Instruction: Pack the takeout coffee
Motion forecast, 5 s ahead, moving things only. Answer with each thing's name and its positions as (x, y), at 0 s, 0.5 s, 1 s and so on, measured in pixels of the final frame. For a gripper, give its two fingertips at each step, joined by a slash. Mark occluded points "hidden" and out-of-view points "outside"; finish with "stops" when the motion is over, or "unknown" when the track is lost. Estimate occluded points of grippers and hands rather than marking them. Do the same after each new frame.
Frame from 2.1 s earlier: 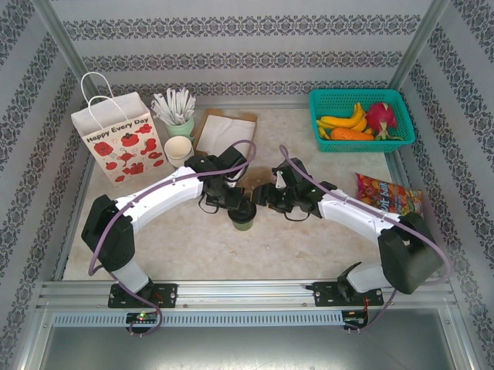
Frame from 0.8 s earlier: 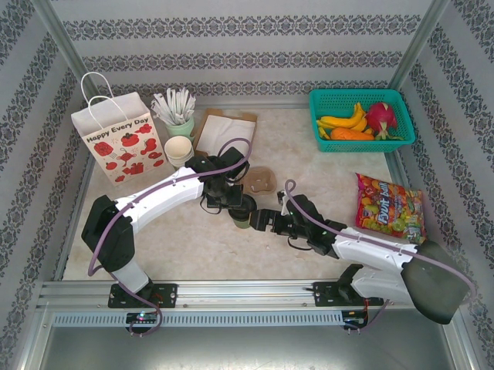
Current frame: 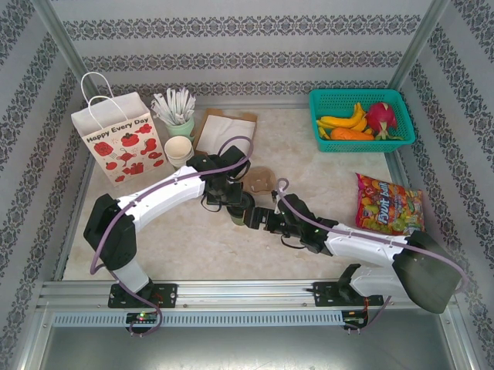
robot's right gripper: (245, 217)/(265, 220) (243, 219)/(264, 218) (243, 216)/(263, 216) (252, 210)/(271, 214) (261, 193)/(276, 203) (251, 197)/(263, 205) (250, 198)/(262, 206) (249, 196)/(264, 204) (249, 195)/(269, 204) (252, 204)/(270, 213) (253, 205)/(268, 211)

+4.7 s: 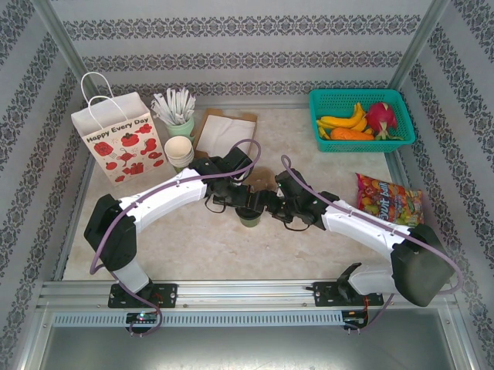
green coffee cup with black lid: (249, 211) (250, 211) (250, 211) (250, 211) (250, 210) (251, 210) (269, 207) (288, 203) (288, 163) (276, 140) (273, 135)
robot's left gripper: (241, 203)/(241, 203) (240, 203)/(244, 204) (232, 198)/(241, 199) (198, 204)/(225, 199) (201, 211)/(228, 204) (203, 212)/(229, 206) (204, 211)/(230, 204) (177, 185)/(204, 175) (151, 185)/(178, 170) (142, 192)/(169, 177) (143, 193)/(169, 177)
robot's right gripper: (252, 204)/(270, 212) (253, 205)/(268, 210) (253, 205)/(270, 211) (243, 202)/(267, 207) (241, 207)/(267, 209) (241, 207)/(264, 209) (244, 207)/(265, 208) (279, 197)/(300, 201) (278, 155)/(299, 160) (268, 132)/(287, 137) (265, 127)/(283, 132)

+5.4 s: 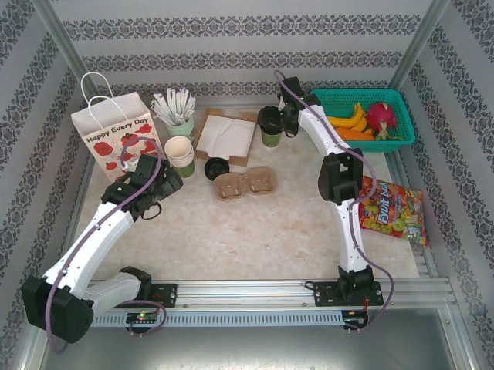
paper bag with red print: (120, 138) (120, 138) (120, 138) (120, 138) (120, 138) (118, 139) (120, 158) (130, 183) (152, 193) (179, 204) (200, 205)
brown pulp cup carrier: (245, 183) (245, 183) (245, 183) (245, 183) (245, 183) (245, 183) (245, 183) (245, 183) (245, 183) (250, 184) (272, 190)
robot's left gripper: (146, 195)/(172, 180) (143, 189)/(170, 173) (85, 160)/(112, 139) (62, 152)/(81, 128) (67, 139)/(84, 125) (77, 138)/(82, 135) (76, 153)/(77, 153) (89, 185)/(89, 185) (116, 199)/(117, 199) (139, 200)/(139, 200) (172, 199)/(173, 199)
robot's right gripper: (263, 123)/(284, 129) (263, 123)/(286, 129) (269, 126)/(295, 129) (275, 156)/(300, 158) (283, 157)/(309, 159) (283, 158)/(308, 160) (280, 161)/(306, 163) (273, 169)/(297, 171) (246, 182)/(266, 181) (242, 182)/(253, 181) (260, 186)/(266, 185)

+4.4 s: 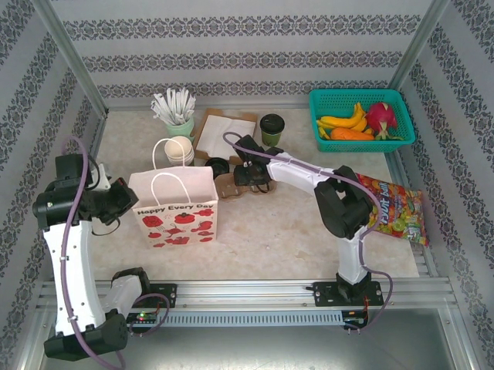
paper bag with red print: (174, 204) (196, 205) (218, 206) (226, 206) (226, 206) (227, 204) (228, 201) (229, 198) (229, 199) (228, 204) (232, 204)
brown pulp cup carrier: (245, 183) (268, 189) (290, 195) (299, 197) stops
robot's left gripper: (135, 200)/(136, 200) (163, 198)/(164, 198) (177, 188)/(194, 186) (194, 157)/(210, 179) (218, 159)/(223, 177) (214, 171)/(214, 171) (209, 171)/(209, 172) (209, 177)/(209, 178) (214, 181)/(215, 182) (210, 181)/(210, 182) (210, 182)/(210, 182)
robot's right gripper: (241, 180)/(253, 179) (252, 185)/(258, 184) (293, 196)/(299, 195) (292, 197)/(301, 196) (291, 190)/(318, 190) (309, 181)/(336, 187) (293, 189)/(318, 190) (287, 199)/(305, 198) (290, 198)/(301, 197) stops

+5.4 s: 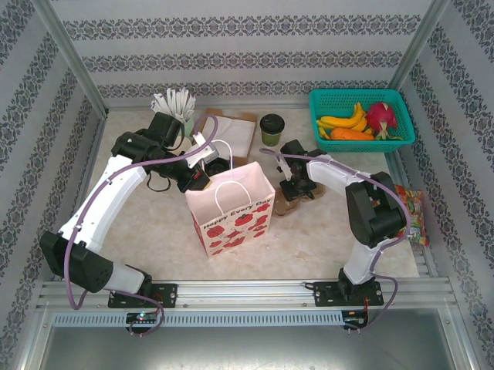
paper bag with red print: (230, 207) (231, 207) (234, 205) (236, 204) (237, 205) (242, 203) (247, 201) (252, 198) (255, 197) stops
brown pulp cup carrier: (298, 194) (302, 187) (290, 159) (273, 147) (248, 159) (245, 169) (247, 178) (249, 185) (249, 183) stops
robot's left gripper: (210, 183)/(210, 184) (210, 183)/(211, 183) (212, 181)/(212, 181) (214, 181)/(214, 182) (215, 181)/(215, 182) (216, 181)/(216, 182) (218, 180)/(219, 180) (217, 171)/(223, 178) (213, 182)/(223, 197) (236, 190)/(238, 202) (243, 174)/(245, 180)
robot's right gripper: (290, 197)/(296, 195) (299, 186)/(301, 186) (304, 160)/(306, 160) (270, 143)/(271, 144) (250, 155)/(251, 156) (252, 172)/(253, 173) (255, 184)/(256, 184) stops

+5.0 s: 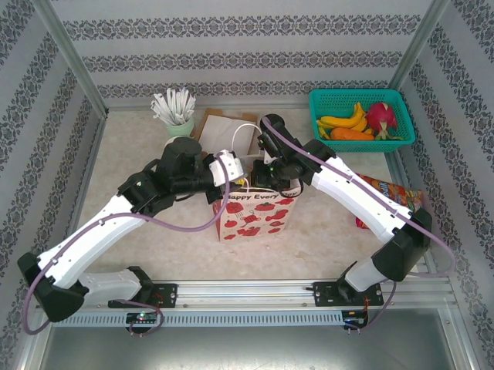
brown pulp cup carrier: (250, 181) (250, 186) (249, 187) (249, 187) (249, 188) (249, 190) (248, 192) (248, 193) (248, 193) (249, 200) (248, 205)
robot's left gripper: (243, 174)/(245, 180) (237, 167)/(244, 194) (217, 154)/(237, 184) (223, 182)/(239, 191) (232, 195)/(240, 198) (244, 201)/(244, 203) (252, 206)/(252, 222) (230, 157)/(242, 191) (230, 135)/(242, 143) (238, 133)/(239, 134) (236, 135)/(244, 140)
robot's right gripper: (255, 183)/(256, 183) (256, 186)/(258, 186) (257, 184)/(258, 184) (257, 184)/(258, 184) (256, 184)/(258, 184) (257, 184)/(258, 184) (255, 189)/(256, 189) (255, 191)/(256, 191) (255, 191)/(256, 191) (256, 199)/(258, 199) (254, 205)/(255, 204)

